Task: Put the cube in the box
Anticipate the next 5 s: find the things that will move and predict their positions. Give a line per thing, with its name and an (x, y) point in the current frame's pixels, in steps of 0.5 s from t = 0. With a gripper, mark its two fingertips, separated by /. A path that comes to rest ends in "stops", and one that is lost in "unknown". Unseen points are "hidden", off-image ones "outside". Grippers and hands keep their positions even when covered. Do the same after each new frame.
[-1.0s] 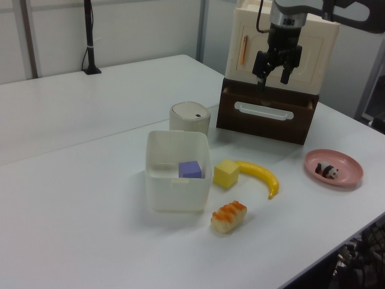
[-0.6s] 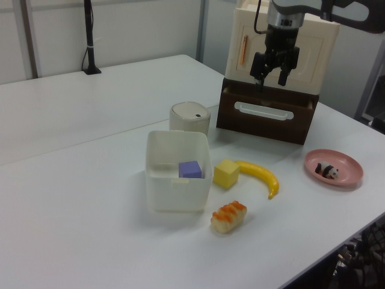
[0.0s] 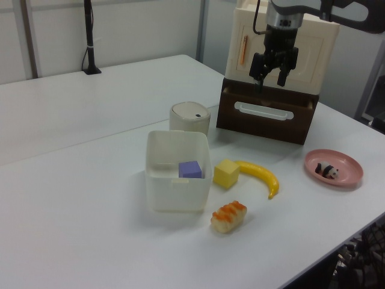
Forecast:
gripper: (280, 85)/(259, 91) (279, 85)/(260, 93) (264, 101)/(253, 112) (251, 116)/(248, 130) (241, 123)/(238, 139) (231, 137)/(228, 153) (229, 143)/(222, 157) (230, 150)/(218, 162) (232, 155)/(220, 169) (233, 158)/(222, 171) (231, 162)/(225, 171)

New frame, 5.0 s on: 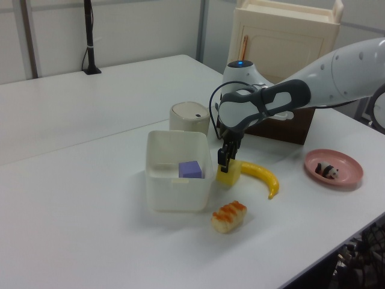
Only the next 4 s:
yellow cube: (229, 172) (235, 139) (224, 135) (212, 129) (199, 128) (185, 149) (183, 160) stops
gripper: (231, 162)/(225, 171) (238, 131)/(230, 139) (233, 125)/(225, 133) (214, 119)/(207, 128) (202, 115)/(196, 125) (198, 114)/(187, 131) (203, 117)/(190, 132) (237, 106)/(216, 116) (263, 95)/(239, 102)

